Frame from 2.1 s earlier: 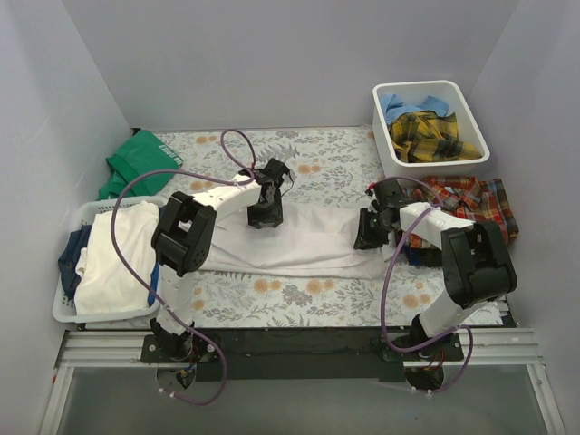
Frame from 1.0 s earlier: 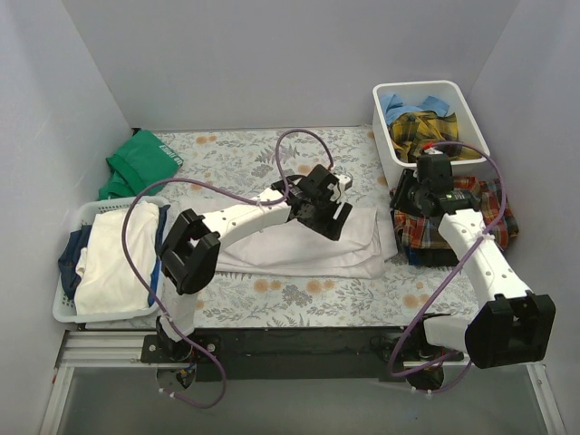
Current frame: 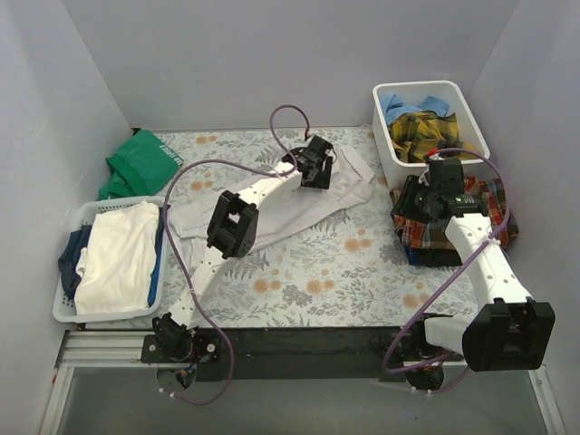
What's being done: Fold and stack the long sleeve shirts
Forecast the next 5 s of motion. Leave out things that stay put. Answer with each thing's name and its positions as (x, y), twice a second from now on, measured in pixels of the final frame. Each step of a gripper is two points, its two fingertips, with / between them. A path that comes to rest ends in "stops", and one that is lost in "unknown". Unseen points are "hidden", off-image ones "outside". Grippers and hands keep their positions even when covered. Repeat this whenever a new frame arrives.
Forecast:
white long sleeve shirt: (270, 203) (256, 199) (256, 199) (256, 199) (264, 210) (283, 229) (300, 232) stops
robot's left gripper: (298, 183)/(321, 186) (283, 153)/(311, 154) (203, 111)/(236, 101) (184, 136)/(215, 120) (184, 138)/(215, 121) (199, 153)/(229, 140) (218, 220)/(246, 208) (230, 276)/(256, 264) (234, 296)/(257, 283) (239, 299)/(257, 286) (245, 300)/(258, 291)
robot's right gripper: (393, 211)/(404, 214) (365, 209)/(375, 210) (273, 220)/(282, 216) (219, 233)/(228, 227) (239, 257)/(246, 252) (294, 274)/(302, 268) (322, 261)/(334, 256) (323, 277)/(339, 275) (328, 304)/(345, 309) (318, 296)/(332, 304) (317, 294)/(328, 302)

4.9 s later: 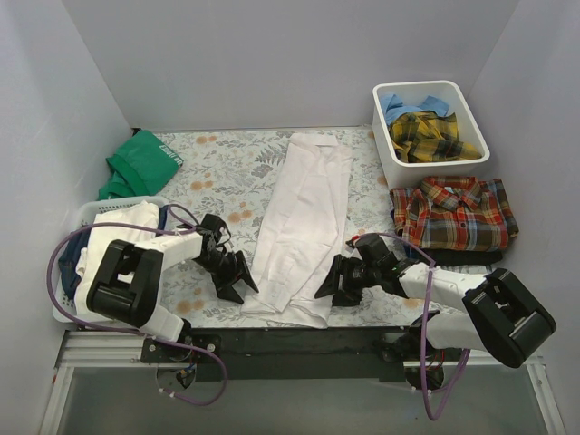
white long sleeve shirt: (300, 232) (300, 232) (300, 232) (300, 232) (301, 230) (304, 226) (307, 210) (310, 197) stops
robot's left gripper: (244, 301)/(258, 291) (246, 290)/(262, 279) (250, 289)/(265, 279) (257, 292)/(260, 290) (259, 290)/(261, 289) (265, 267)/(266, 266) (271, 239)/(272, 238) (283, 213)/(285, 212) (275, 201)/(287, 194) (259, 221)/(272, 216) (261, 236)/(273, 233)
robot's right gripper: (316, 294)/(328, 302) (317, 294)/(327, 301) (317, 294)/(324, 299) (321, 295)/(321, 296) (323, 296)/(323, 296) (323, 288)/(323, 288) (327, 251)/(327, 251) (334, 225)/(334, 225) (333, 208)/(341, 214) (325, 218)/(336, 219) (321, 248)/(331, 248)

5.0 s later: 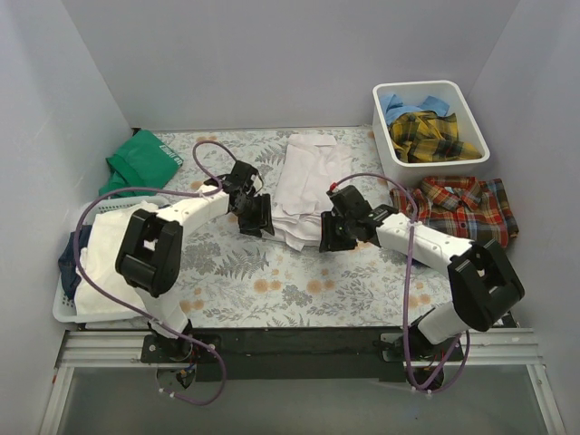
white long sleeve shirt: (310, 193) (310, 193) (310, 193) (310, 193) (310, 193) (317, 204) (306, 207) (301, 209) (297, 211) (298, 211) (293, 212)
robot's left gripper: (262, 235)/(274, 233) (274, 212)/(284, 210) (290, 184)/(302, 181) (288, 187)/(300, 183) (284, 230)/(294, 227) (278, 227)/(288, 223) (221, 205)/(237, 195) (219, 231)/(236, 218) (236, 233)/(249, 219) (252, 226)/(256, 221) (239, 224)/(241, 223)
robot's right gripper: (321, 249)/(331, 249) (326, 228)/(335, 228) (333, 188)/(341, 190) (341, 192)/(350, 193) (329, 231)/(336, 231) (314, 246)/(321, 246) (275, 252)/(282, 251) (254, 236)/(263, 234) (295, 216)/(305, 215) (305, 209)/(315, 209) (293, 201)/(302, 201)

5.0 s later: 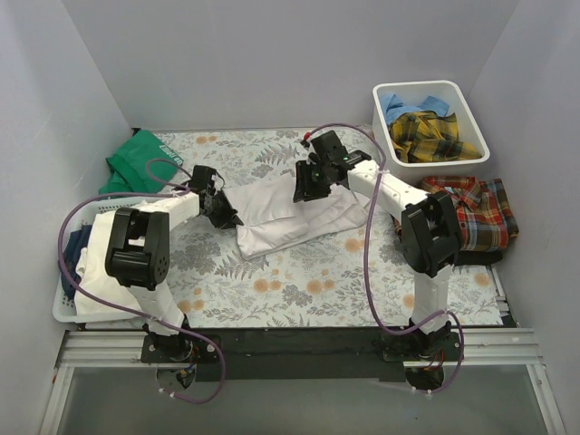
white long sleeve shirt: (294, 212) (283, 212) (274, 212) (269, 210) stops
robot's left gripper: (240, 225)/(242, 223) (229, 209)/(231, 208) (226, 211)/(228, 210) (225, 199)/(227, 197) stops
robot's right gripper: (294, 200)/(303, 200) (277, 209)/(285, 208) (263, 216)/(270, 215) (269, 208)/(278, 206) (259, 202)/(264, 201) (252, 212)/(256, 211) (281, 179)/(286, 179) (258, 242)/(260, 241) (257, 242)/(259, 241) (267, 224)/(269, 223) (267, 179)/(272, 178)

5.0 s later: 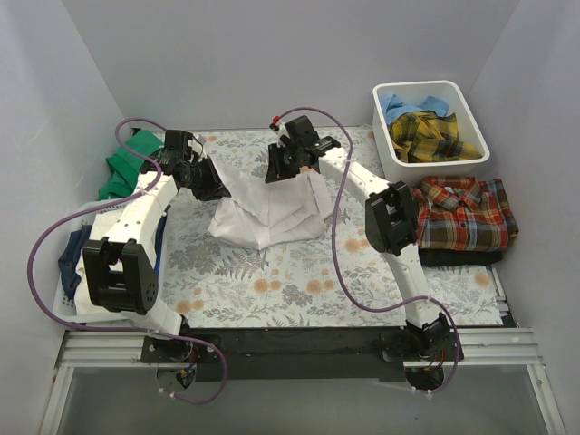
white long sleeve shirt: (268, 207) (265, 212) (267, 212) (263, 210) (258, 209) (251, 208) (255, 212) (271, 220) (275, 221) (279, 222) (282, 223)
robot's left gripper: (228, 195)/(230, 194) (228, 199)/(231, 198) (227, 200)/(230, 199) (221, 199)/(225, 197) (214, 201)/(217, 199) (207, 188)/(210, 186) (215, 188)/(218, 187) (247, 193)/(250, 193) (252, 196)/(255, 195) (251, 196)/(254, 195) (269, 191)/(272, 191)
robot's right gripper: (266, 181)/(270, 181) (250, 204)/(253, 204) (259, 191)/(264, 191) (299, 186)/(303, 185) (306, 206)/(311, 206) (300, 228)/(304, 228) (294, 229)/(298, 228) (291, 225)/(295, 224) (327, 212)/(337, 212) (324, 222)/(330, 222) (324, 225)/(324, 225)

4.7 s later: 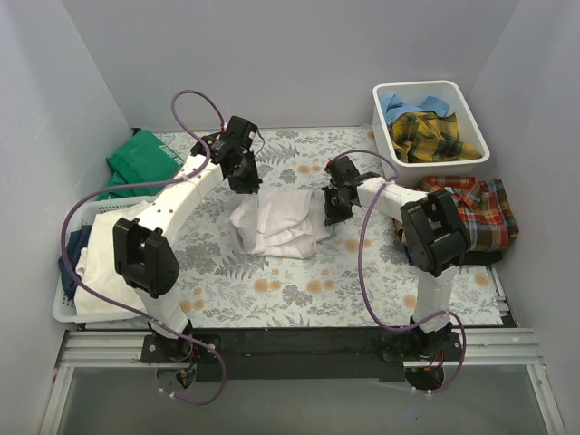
white long sleeve shirt: (280, 222) (283, 224) (286, 224) (288, 224) (288, 222) (290, 217) (293, 210) (294, 208) (294, 208) (294, 209) (296, 222)
robot's left gripper: (254, 192)/(258, 191) (283, 204)/(286, 203) (303, 211)/(310, 211) (304, 206)/(322, 204) (278, 179)/(296, 175) (268, 203)/(286, 201) (265, 204)/(283, 202) (267, 208)/(290, 211) (269, 220)/(294, 230) (238, 187)/(266, 183) (225, 195)/(252, 188)
robot's right gripper: (327, 223)/(327, 223) (322, 226)/(322, 226) (320, 218)/(327, 218) (326, 212)/(335, 213) (309, 228)/(322, 229) (311, 217)/(311, 217) (317, 212)/(318, 212) (319, 201)/(329, 202) (332, 199)/(341, 202) (279, 217)/(287, 216) (286, 246)/(294, 245)

